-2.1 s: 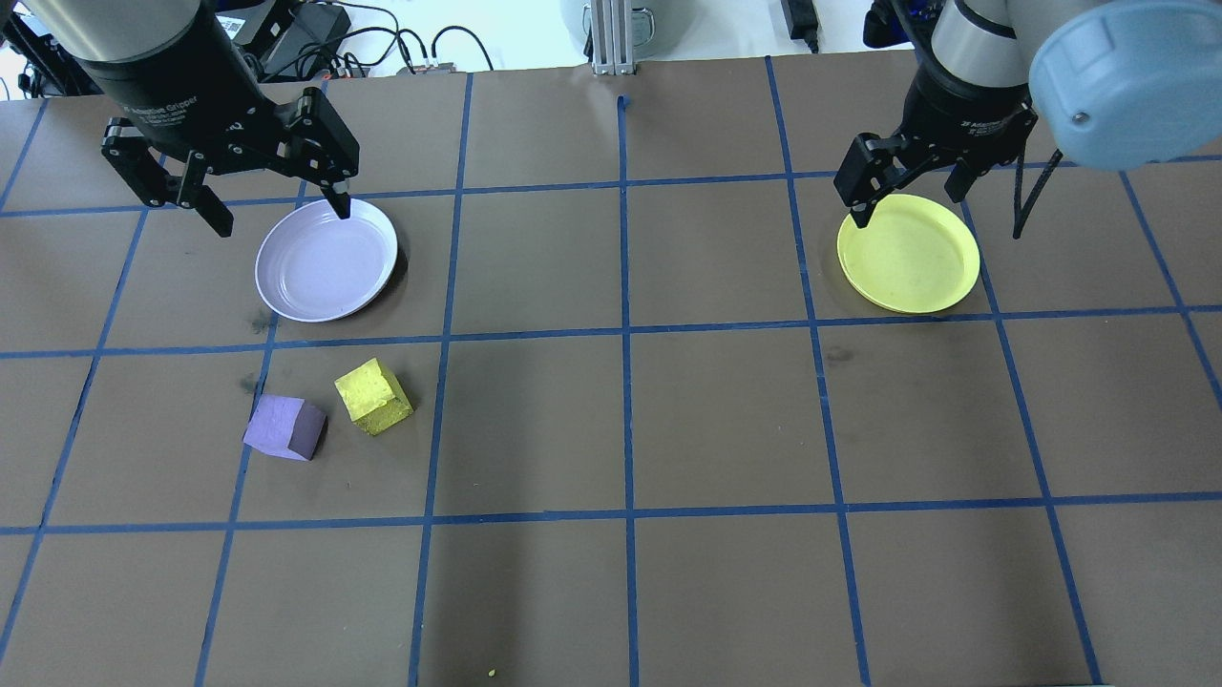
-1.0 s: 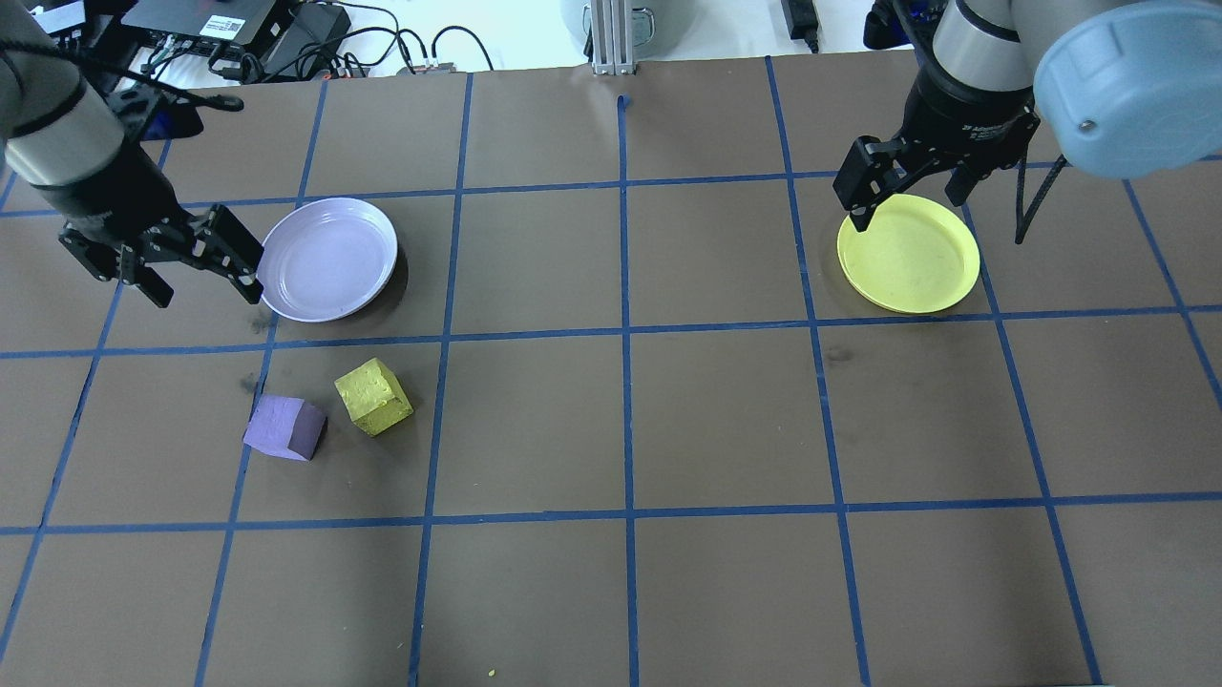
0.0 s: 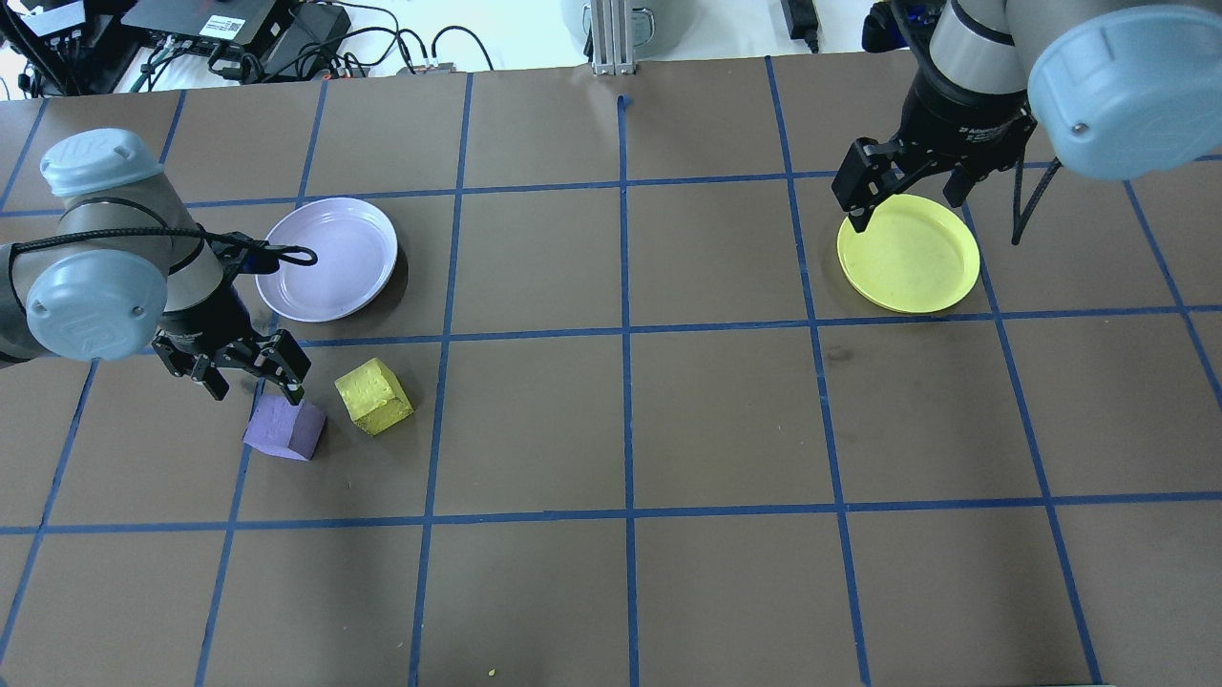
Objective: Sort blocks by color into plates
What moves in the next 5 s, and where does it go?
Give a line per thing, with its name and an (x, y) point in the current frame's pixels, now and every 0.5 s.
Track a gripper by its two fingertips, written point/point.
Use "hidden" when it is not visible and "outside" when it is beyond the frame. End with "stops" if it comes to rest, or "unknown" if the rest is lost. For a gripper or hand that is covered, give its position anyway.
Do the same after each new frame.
purple block: (284, 427) (284, 427) (284, 427) (284, 428) (284, 434) (246, 367) (247, 241) (275, 202) (281, 206) (295, 240) (305, 269)
robot's left gripper: (224, 394)/(294, 399) (220, 415)/(286, 418) (234, 428)/(297, 428) (260, 441)/(296, 441) (282, 445)/(282, 445) (235, 385)/(235, 385) (238, 252)/(238, 252) (269, 210)/(270, 210) (272, 213)/(280, 214) (267, 244)/(303, 247) (262, 258)/(316, 261)

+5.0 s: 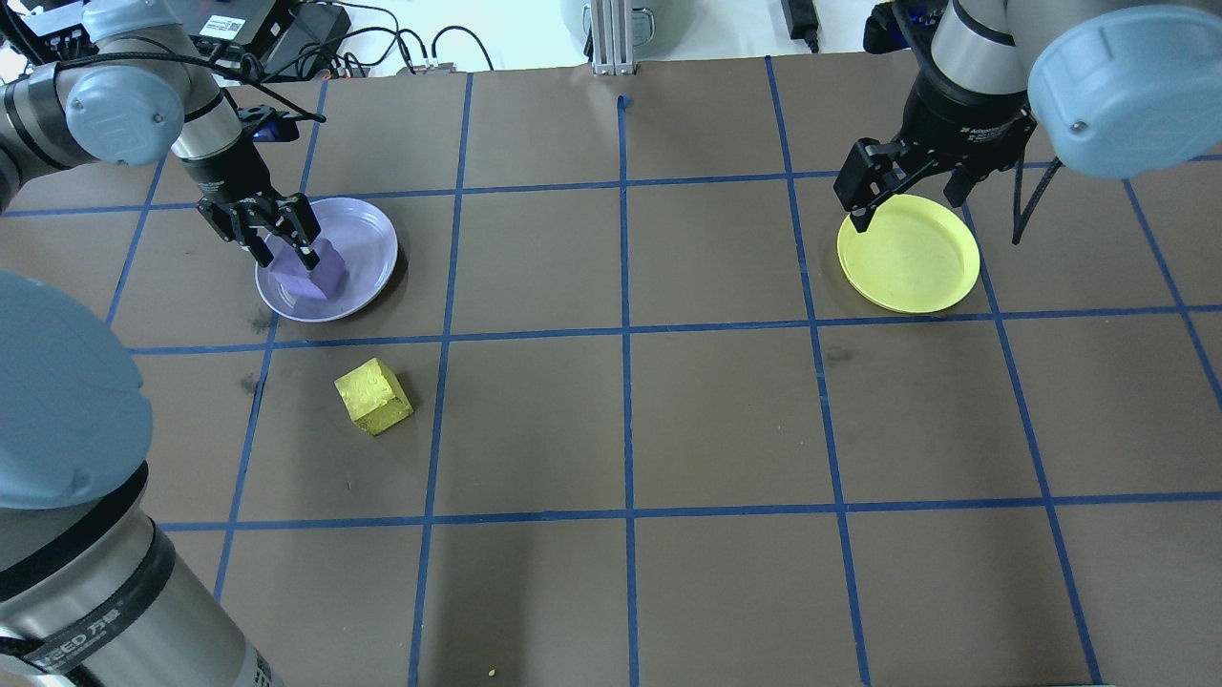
yellow block: (372, 395) (372, 395) (372, 395) (372, 395) (372, 395) (372, 395) (373, 396) (374, 397) (383, 391) (437, 367) (532, 360)
robot's left gripper: (262, 258)/(316, 261) (255, 250)/(313, 251) (252, 305)/(324, 288) (267, 382)/(341, 352) (302, 396)/(373, 365) (319, 389)/(387, 362) (325, 399)/(393, 373) (368, 404)/(374, 402) (374, 397)/(374, 397) (434, 365)/(434, 365) (538, 358)/(538, 358)

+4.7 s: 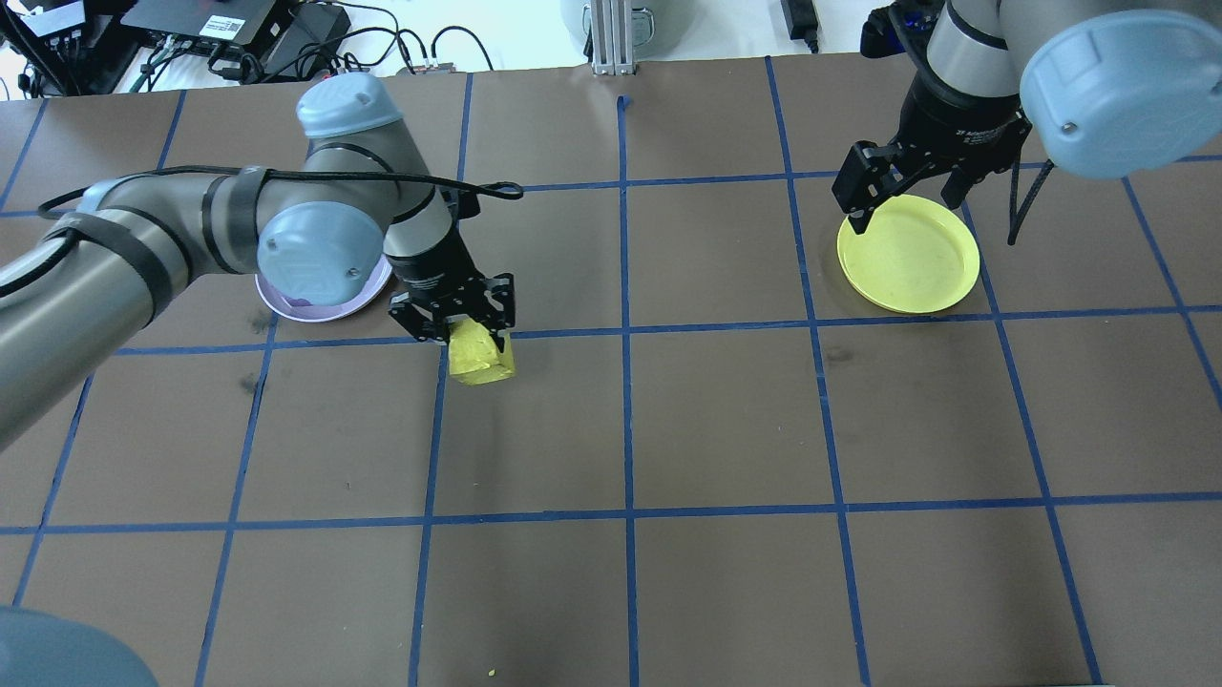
yellow block: (479, 351) (575, 368) (646, 383) (672, 392) stops
robot's left gripper: (479, 353)/(479, 353) (580, 367)/(580, 367) (652, 389)/(664, 389) (639, 395)/(711, 394) (639, 386)/(713, 382) (574, 320)/(646, 323) (471, 279)/(541, 283) (346, 234)/(427, 236) (277, 184)/(374, 187) (264, 182)/(364, 185) (265, 183)/(365, 186)
robot's right gripper: (859, 226)/(946, 204) (863, 220)/(950, 197) (889, 216)/(974, 191) (891, 216)/(976, 191) (891, 216)/(976, 192) (886, 218)/(971, 195) (813, 239)/(906, 237) (741, 294)/(831, 287) (676, 350)/(758, 339) (643, 374)/(717, 364) (643, 390)/(715, 381)

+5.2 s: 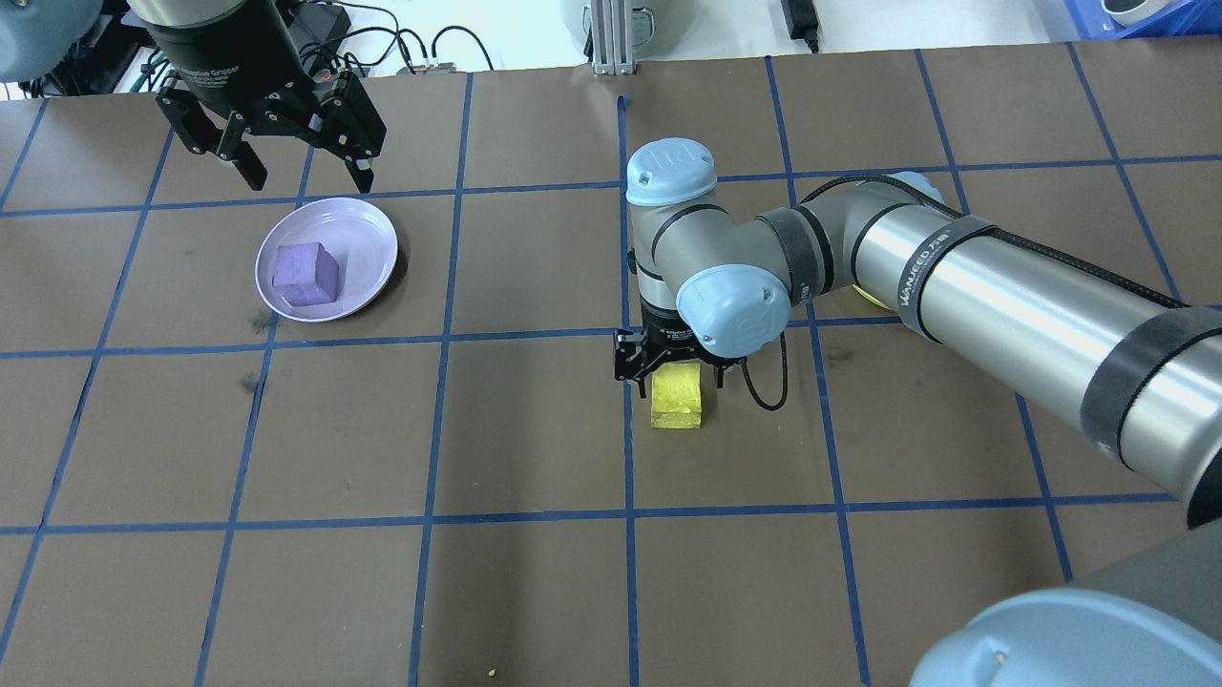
yellow block: (676, 395) (680, 393) (684, 351) (745, 259) (890, 187) (924, 210) (909, 231) (905, 219) stops
robot's right gripper: (644, 393)/(715, 385) (679, 398)/(679, 398) (676, 360)/(676, 360) (740, 246)/(740, 246) (888, 186)/(888, 186) (892, 213)/(951, 195) (884, 224)/(953, 203) (895, 203)/(969, 181) (857, 188)/(945, 174) (776, 208)/(870, 198) (759, 226)/(850, 207)

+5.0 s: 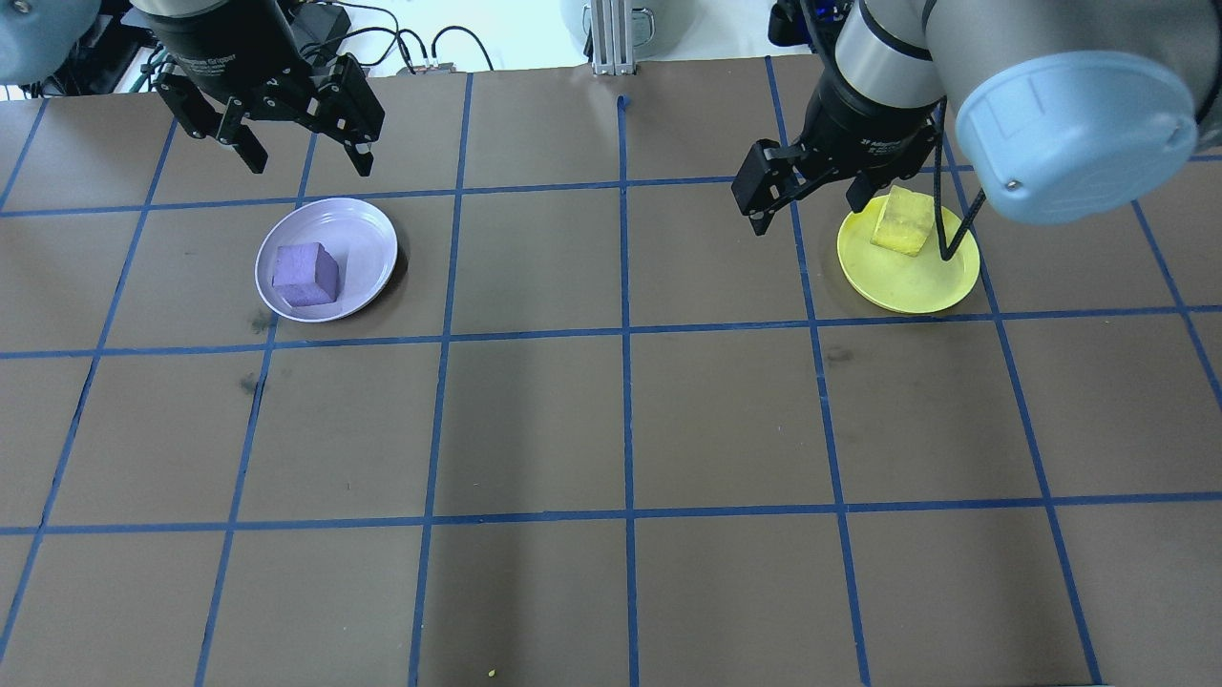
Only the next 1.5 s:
robot's right gripper: (758, 224)/(850, 205) (782, 249)/(877, 231) (800, 243)/(899, 232) (824, 241)/(925, 229)

